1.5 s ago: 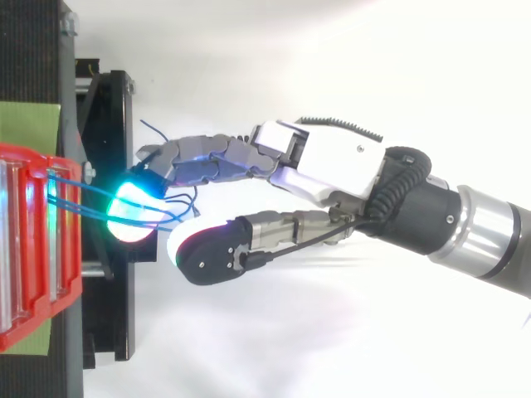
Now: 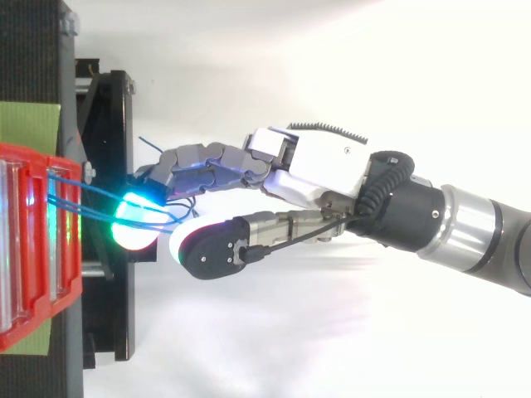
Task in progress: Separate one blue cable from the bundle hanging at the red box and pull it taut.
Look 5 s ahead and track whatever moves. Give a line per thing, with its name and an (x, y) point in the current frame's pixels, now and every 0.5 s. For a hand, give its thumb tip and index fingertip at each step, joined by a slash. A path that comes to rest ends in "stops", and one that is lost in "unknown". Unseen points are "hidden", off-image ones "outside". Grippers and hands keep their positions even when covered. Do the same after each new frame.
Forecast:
blue cable with yellow tag: (154, 209) (154, 209) (154, 208) (161, 197) (167, 188) (172, 192) (178, 190) (180, 188) (181, 182) (183, 177) (184, 171)
blue cable: (144, 223) (144, 223) (144, 223) (154, 215) (162, 206) (168, 210) (175, 209) (178, 208) (180, 203) (183, 195) (186, 186)
blue cable: (141, 227) (141, 227) (142, 226) (151, 219) (159, 210) (166, 214) (173, 213) (176, 212) (179, 208) (182, 199) (184, 190)
five-fingered robot hand: (176, 250)/(133, 245) (175, 252)/(135, 247) (174, 255)/(138, 250) (172, 246)/(139, 243) (171, 233)/(151, 235) (180, 246)/(156, 236) (194, 253)/(176, 239) (196, 247)/(188, 238) (211, 256)/(199, 232) (214, 242)/(204, 219) (215, 229)/(207, 207)

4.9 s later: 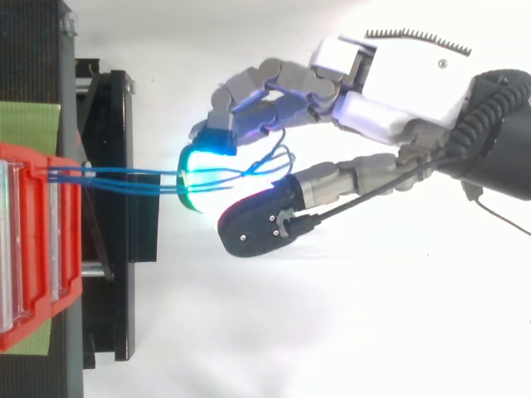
blue cable with yellow tag: (184, 172) (183, 166) (181, 160) (179, 153) stops
blue cable: (186, 188) (185, 177) (185, 167) (184, 156) (183, 158) (181, 161) (168, 188) (157, 192) stops
blue cable: (184, 192) (184, 181) (184, 170) (184, 159) (182, 162) (179, 165) (165, 195) (153, 206) (150, 210) stops
five-fingered robot hand: (216, 231)/(207, 210) (215, 221)/(206, 195) (213, 211)/(205, 179) (212, 201)/(204, 164) (209, 192)/(203, 165) (206, 182)/(202, 167) (218, 212)/(204, 168) (213, 191)/(203, 168) (208, 170)/(204, 165) (206, 165)/(205, 166) (209, 162)/(207, 167)

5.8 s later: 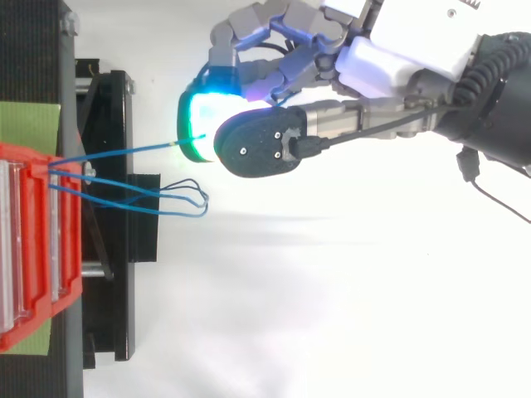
blue cable with yellow tag: (180, 143) (181, 148) (182, 153) (184, 154) (187, 158) stops
five-fingered robot hand: (214, 147)/(207, 157) (213, 152)/(205, 164) (212, 157)/(203, 172) (214, 160)/(207, 174) (215, 166)/(210, 177) stops

